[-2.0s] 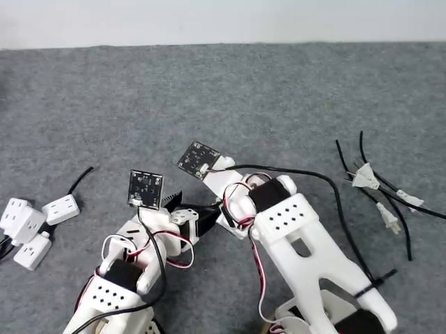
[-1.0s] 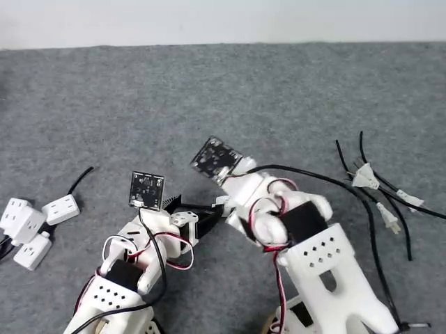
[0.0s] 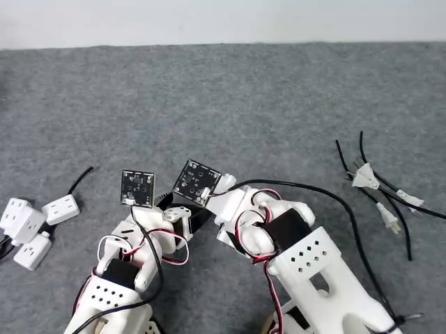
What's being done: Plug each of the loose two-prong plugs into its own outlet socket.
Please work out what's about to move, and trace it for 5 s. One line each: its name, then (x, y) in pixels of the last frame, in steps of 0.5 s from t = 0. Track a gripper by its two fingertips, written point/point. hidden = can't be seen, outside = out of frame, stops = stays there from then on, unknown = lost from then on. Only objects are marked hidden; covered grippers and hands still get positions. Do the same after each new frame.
white two-prong plug with black cord: hidden hidden hidden hidden (249, 193) (250, 192) (251, 192) (249, 193) (244, 194) (241, 196) (238, 198)
left gripper: (173, 191)/(215, 205) (177, 193)/(218, 208) (182, 195)/(221, 210) (173, 189)/(215, 201) (170, 198)/(214, 210) stops
right gripper: (223, 214)/(234, 202) (223, 213)/(234, 201) (224, 213)/(235, 201) (236, 209)/(242, 193) (246, 205)/(248, 185) (251, 202)/(252, 181) (254, 201)/(254, 180) (252, 202)/(252, 181) (248, 204)/(248, 181) (244, 202)/(247, 174) (241, 200)/(247, 166)

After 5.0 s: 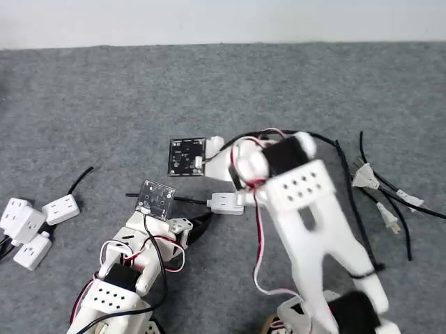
white two-prong plug with black cord: (238, 198) (238, 198) (238, 198) (238, 198) (238, 198) (238, 198) (238, 198) (239, 196) (222, 167) (160, 121) (135, 97)
left gripper: (169, 201)/(213, 212) (169, 201)/(213, 212) (169, 201)/(213, 212) (166, 208)/(205, 231) (164, 209)/(197, 241) (186, 188)/(206, 220) (219, 184)/(222, 223) (227, 191)/(224, 216) (211, 166)/(208, 187) (145, 126)/(152, 146) (121, 104)/(136, 123)
right gripper: (241, 200)/(247, 166) (265, 207)/(297, 170) (284, 209)/(328, 190) (285, 207)/(328, 188) (286, 206)/(328, 187) (286, 206)/(328, 187) (289, 205)/(332, 187) stops

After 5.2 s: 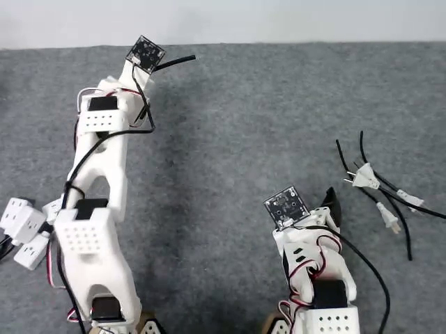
white two-prong plug with black cord: (135, 93) (156, 113) (176, 133) (185, 141) stops
left gripper: (123, 99)/(140, 119) (104, 98)/(124, 119) (86, 97)/(109, 118) (31, 140)/(56, 165) (25, 191)/(55, 221) (32, 200)/(65, 226) (35, 205)/(62, 224) (36, 210)/(56, 224) (97, 207)/(110, 224) (159, 205)/(164, 224) (208, 204)/(208, 225)
right gripper: (289, 205)/(332, 186) (288, 205)/(332, 186) (288, 204)/(331, 185) (288, 204)/(331, 185) (288, 204)/(331, 185) (288, 204)/(331, 185) (288, 204)/(331, 185) (288, 204)/(331, 185) (291, 203)/(336, 185) (293, 202)/(340, 185) (295, 202)/(344, 184)

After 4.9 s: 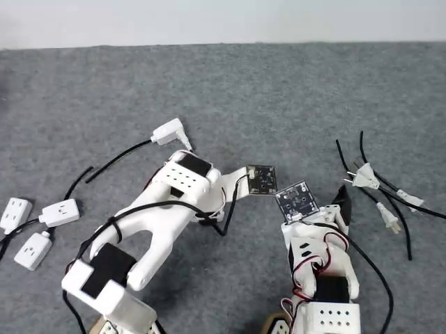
left gripper: (208, 202)/(207, 224) (210, 209)/(210, 230) (205, 189)/(211, 216) (200, 169)/(213, 202) (165, 180)/(192, 208) (151, 199)/(185, 221) (142, 205)/(183, 220) (141, 205)/(183, 219) (141, 204)/(183, 217) (142, 204)/(183, 217) (144, 204)/(185, 218)
right gripper: (295, 202)/(344, 184) (295, 202)/(344, 184) (302, 201)/(353, 188) (308, 201)/(363, 191) (299, 201)/(351, 185) (301, 203)/(354, 189) (318, 199)/(376, 184) (346, 177)/(397, 159) (353, 182)/(391, 162) (351, 195)/(382, 174) (350, 198)/(374, 178)

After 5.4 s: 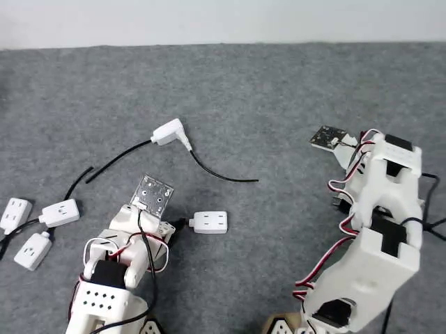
white triangular two-prong plug with black cord: (361, 188) (337, 190) (312, 193) (292, 196) (291, 199) (292, 199) (293, 199) (285, 201) (279, 202) stops
right gripper: (348, 200)/(368, 181) (327, 203)/(342, 183) (305, 205)/(316, 185) (287, 208)/(295, 187) (289, 212)/(293, 190) (290, 211)/(293, 190) (291, 210)/(293, 189) (284, 212)/(284, 191) (275, 212)/(282, 192) stops

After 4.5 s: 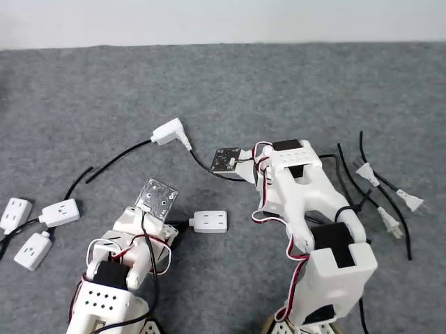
white triangular two-prong plug with black cord: (276, 202) (276, 202) hidden hidden hidden hidden hidden hidden (238, 195) (238, 194) (238, 190)
left gripper: (151, 205)/(189, 221) (151, 205)/(189, 221) (162, 198)/(196, 210) (172, 190)/(202, 199) (180, 183)/(207, 188) (184, 178)/(210, 178) (189, 173)/(212, 167) (199, 177)/(220, 175) (209, 182)/(229, 183) (213, 184)/(232, 186) (210, 181)/(230, 182)
right gripper: (272, 212)/(279, 193) (273, 213)/(279, 193) (256, 213)/(262, 194) (239, 214)/(246, 195) (230, 212)/(237, 194) (233, 206)/(241, 188) (237, 200)/(245, 182) (235, 202)/(244, 184) (234, 204)/(242, 186) (233, 204)/(241, 186) (233, 200)/(241, 182)

